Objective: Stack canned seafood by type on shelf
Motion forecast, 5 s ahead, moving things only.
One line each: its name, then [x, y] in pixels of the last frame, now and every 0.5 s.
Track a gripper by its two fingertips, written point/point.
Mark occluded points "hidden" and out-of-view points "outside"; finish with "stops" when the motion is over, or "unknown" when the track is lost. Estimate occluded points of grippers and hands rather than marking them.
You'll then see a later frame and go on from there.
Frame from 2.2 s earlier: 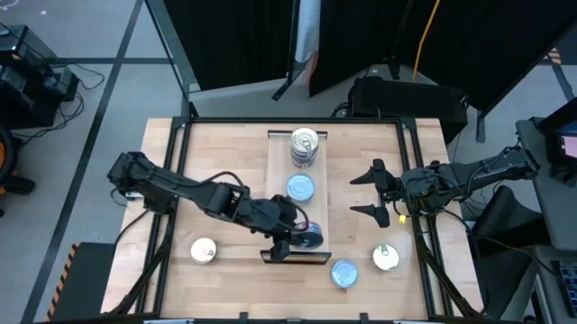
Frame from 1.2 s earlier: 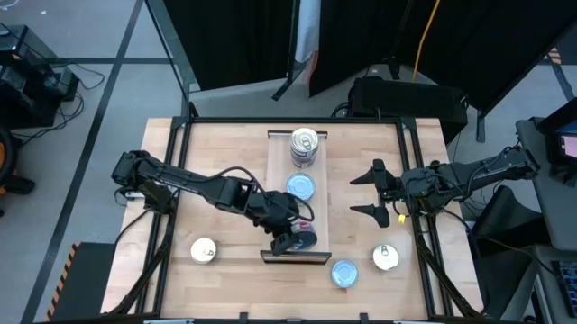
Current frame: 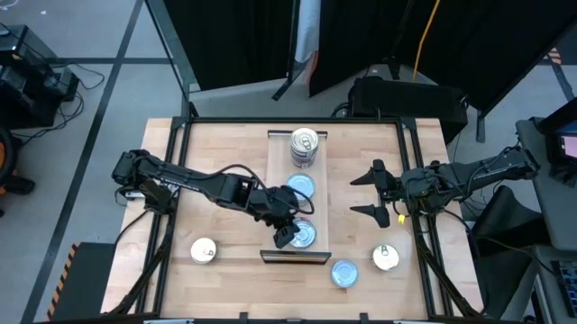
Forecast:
robot's left gripper: [295, 218]/[299, 229] [294, 214]/[298, 228] [271, 199]/[274, 217] [255, 210]/[262, 226] [258, 218]/[261, 228] [257, 234]/[258, 237] [257, 244]/[257, 247] [257, 246]/[257, 249] [248, 255]/[247, 258] stops
robot's right gripper: [350, 208]/[349, 185] [350, 208]/[349, 185] [354, 218]/[355, 199] [364, 246]/[368, 230] [391, 271]/[402, 256] [392, 276]/[405, 262] [390, 277]/[401, 263] [394, 271]/[397, 267] [394, 269]/[394, 269] stops

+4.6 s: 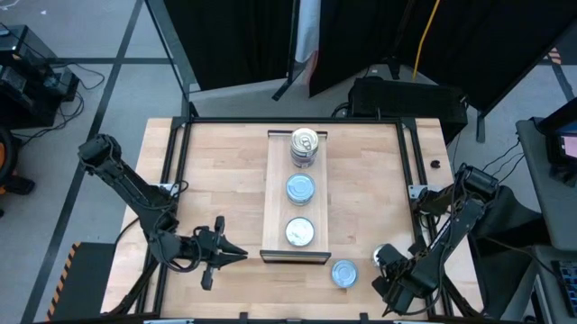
pull-tab can with blue label: [385, 257] [389, 259] [393, 258] [392, 259] hidden hidden hidden hidden hidden hidden [304, 155]
robot's left gripper: [248, 255]/[247, 258] [248, 257]/[247, 260] [247, 257]/[247, 261] [247, 257]/[247, 261] [247, 257]/[246, 261] [247, 257]/[246, 261] [247, 249]/[246, 252] [246, 248]/[246, 251] [244, 244]/[244, 247] [239, 237]/[239, 241] [239, 237]/[239, 241]
robot's right gripper: [395, 270]/[395, 270] [392, 273]/[392, 273] [388, 277]/[388, 277] [398, 271]/[399, 270] [385, 272]/[379, 249] [398, 268]/[388, 246] [398, 259]/[391, 242] [390, 264]/[387, 253] [365, 287]/[362, 273] [328, 258]/[327, 242] [310, 145]/[314, 131]

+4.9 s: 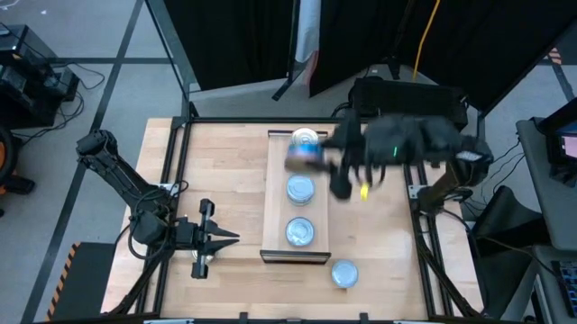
pull-tab can with blue label: [304, 157] [304, 144] [305, 130] [305, 127] [305, 132] stops
robot's right gripper: [307, 165]/[310, 150] [327, 125]/[332, 113] [307, 138]/[311, 128] [311, 127]/[314, 122] [308, 134]/[311, 130] [308, 135]/[311, 131] [307, 136]/[311, 133] [307, 136]/[313, 131] [306, 137]/[315, 130] [305, 141]/[314, 129] [304, 145]/[313, 131]

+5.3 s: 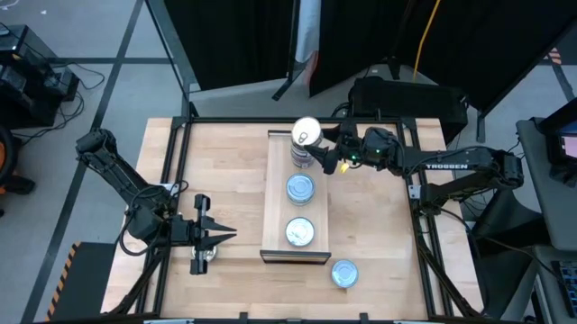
robot's left gripper: [236, 232]/[236, 235] [236, 231]/[236, 235] [252, 165]/[254, 168] [278, 133]/[279, 136] [286, 132]/[287, 135] [283, 143]/[284, 146] [272, 177]/[273, 180] [269, 195]/[270, 199] [267, 206]/[267, 210] [263, 213]/[263, 217] [248, 243]/[247, 246]
robot's right gripper: [304, 145]/[314, 130] [304, 145]/[315, 129] [304, 145]/[314, 129] [304, 147]/[315, 129] [305, 149]/[315, 128] [306, 149]/[316, 129] [305, 149]/[316, 130] [304, 146]/[314, 126] [303, 144]/[314, 125] [333, 158]/[341, 138] [365, 225]/[367, 203]

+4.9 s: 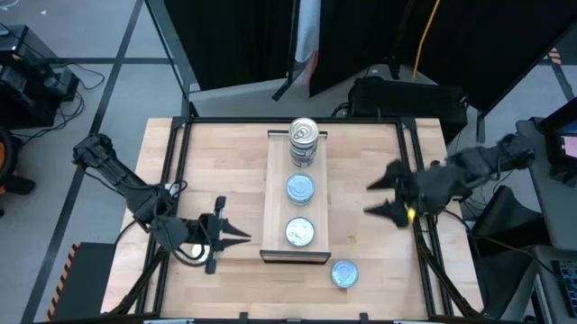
robot's left gripper: [252, 236]/[251, 240] [238, 253]/[237, 257] [240, 262]/[239, 266] [248, 266]/[248, 270] stops
robot's right gripper: [363, 209]/[365, 188] [369, 274]/[372, 254] [361, 304]/[363, 290] [360, 284]/[360, 280] [357, 282]/[357, 282] [357, 279]/[357, 279] [357, 278]/[357, 278] [358, 279]/[358, 279] [361, 282]/[361, 282] [355, 281]/[355, 281] [355, 281]/[355, 281]

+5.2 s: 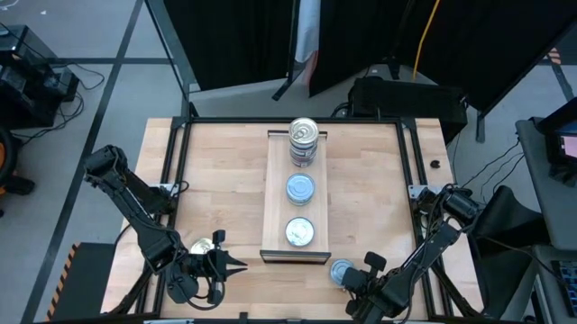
silver can with green label: [342, 273] [349, 277] [350, 278] [350, 279] [350, 279] [349, 279] [350, 279] hidden [325, 319] [316, 252] [307, 186]
robot's left gripper: [247, 266]/[247, 269] [247, 266]/[247, 269] [247, 266]/[247, 269] [247, 266]/[247, 269] [249, 262]/[249, 265] [251, 256]/[251, 259] [251, 255]/[251, 258] [251, 255]/[251, 258] [260, 267]/[259, 270] [248, 257]/[251, 268] [236, 224]/[244, 237]
robot's right gripper: [355, 281]/[355, 281] [357, 283]/[357, 283] [360, 285]/[360, 285] [366, 298]/[364, 291] [359, 298]/[344, 282] [360, 284]/[342, 274] [356, 281]/[344, 274] [356, 281]/[349, 276] [341, 309]/[336, 299] [313, 280]/[311, 267] [316, 191]/[319, 181]

